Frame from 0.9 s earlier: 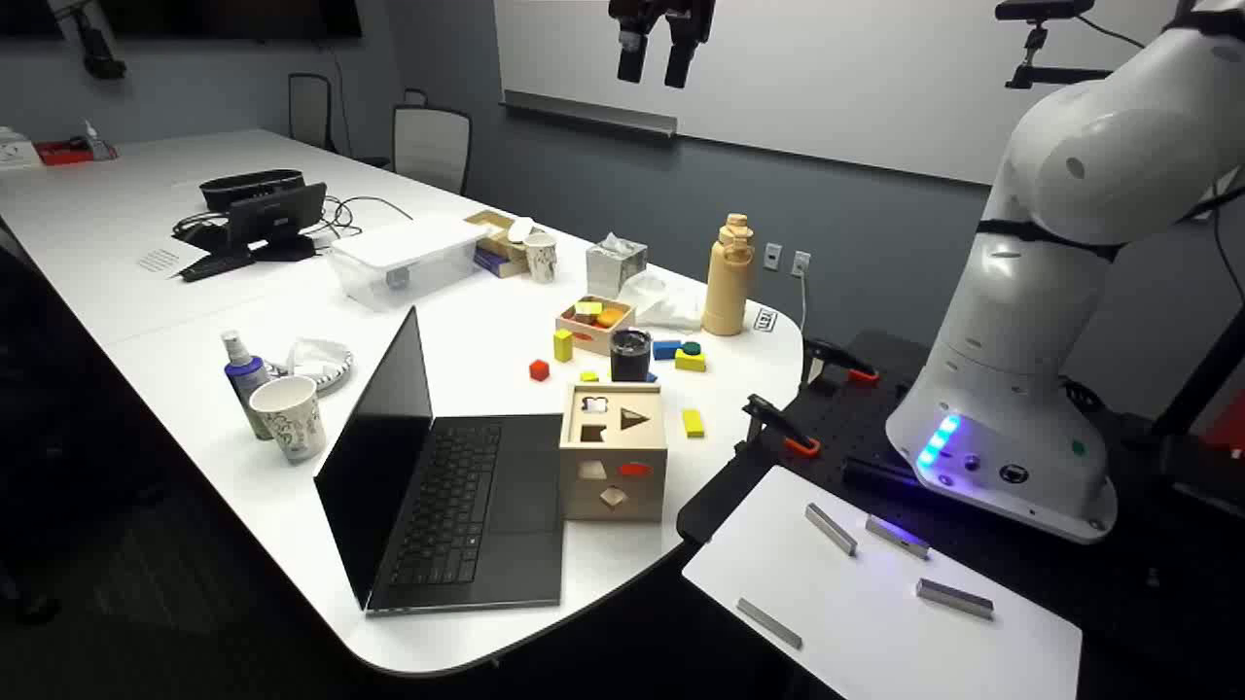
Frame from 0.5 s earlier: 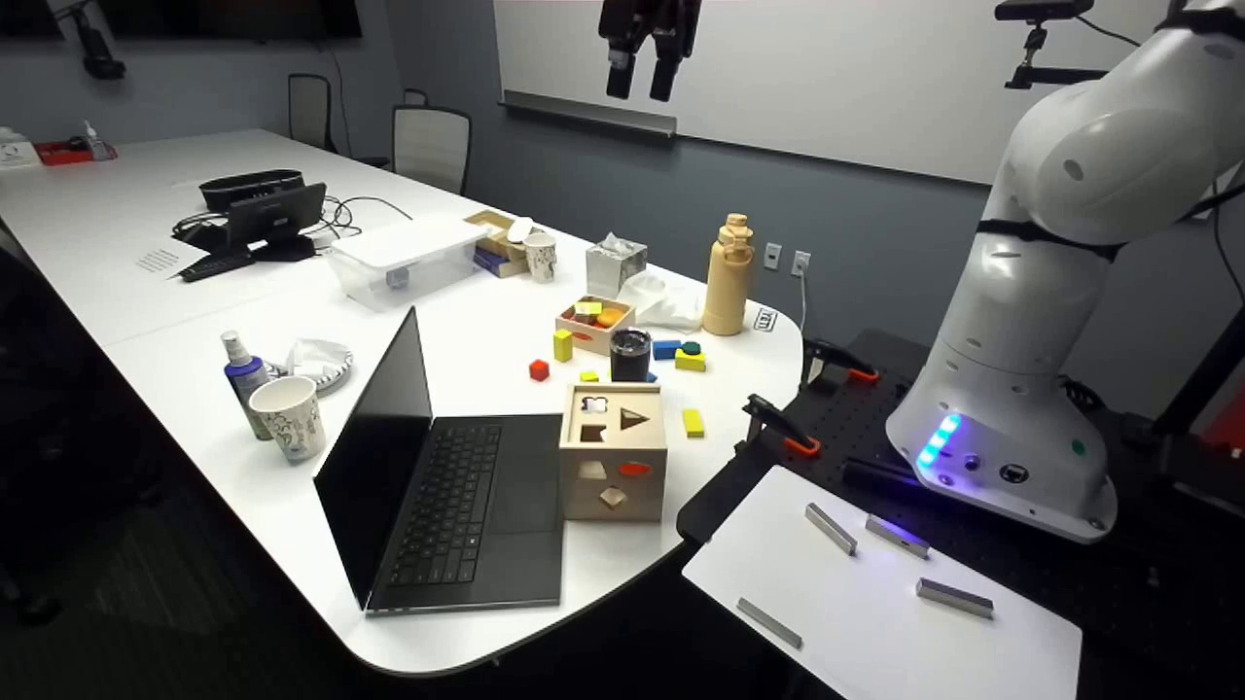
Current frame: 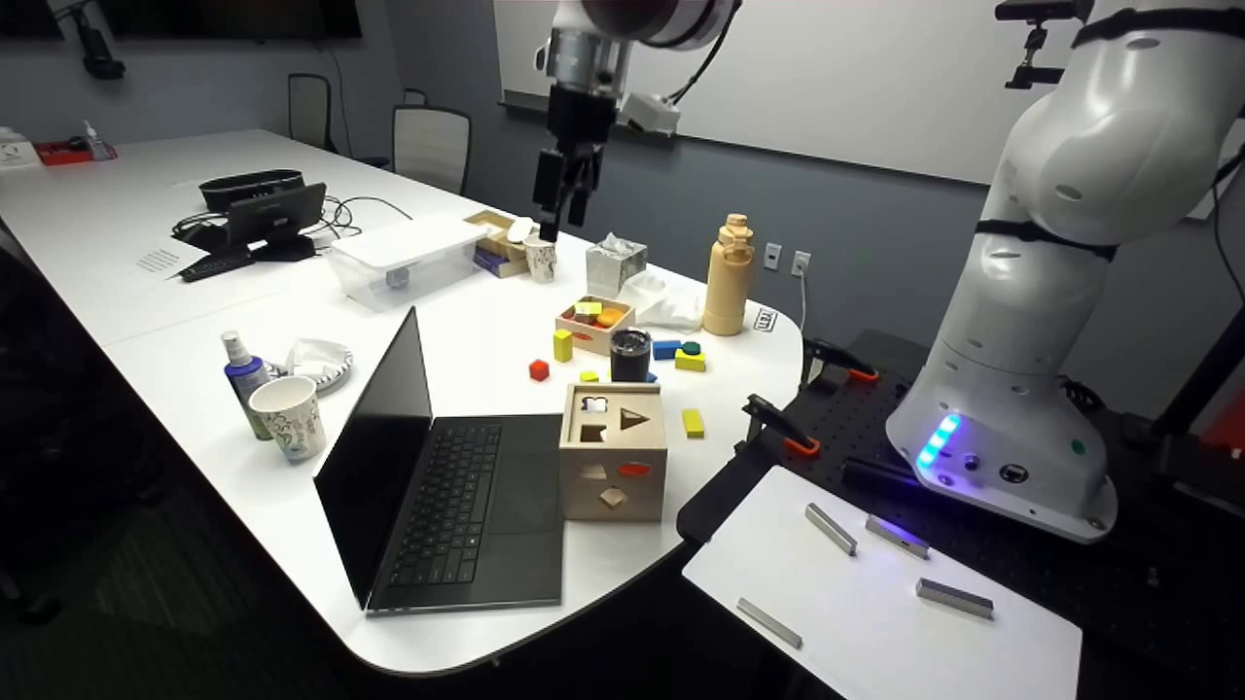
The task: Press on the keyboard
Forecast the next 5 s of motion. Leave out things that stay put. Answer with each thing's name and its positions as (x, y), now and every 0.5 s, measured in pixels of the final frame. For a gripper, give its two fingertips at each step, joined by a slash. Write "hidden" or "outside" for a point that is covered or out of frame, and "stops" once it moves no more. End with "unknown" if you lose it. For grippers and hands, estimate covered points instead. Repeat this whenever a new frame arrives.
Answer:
gripper: (572, 225)/(548, 240) (508, 331)/(490, 351) (481, 401)/(476, 408) (469, 447)/(469, 447) (472, 477)/(472, 478) (475, 489)/(475, 490) (479, 497)/(479, 497) (479, 505)/(479, 505) (479, 505)/(479, 505) (477, 478)/(477, 478) (471, 425)/(471, 425)

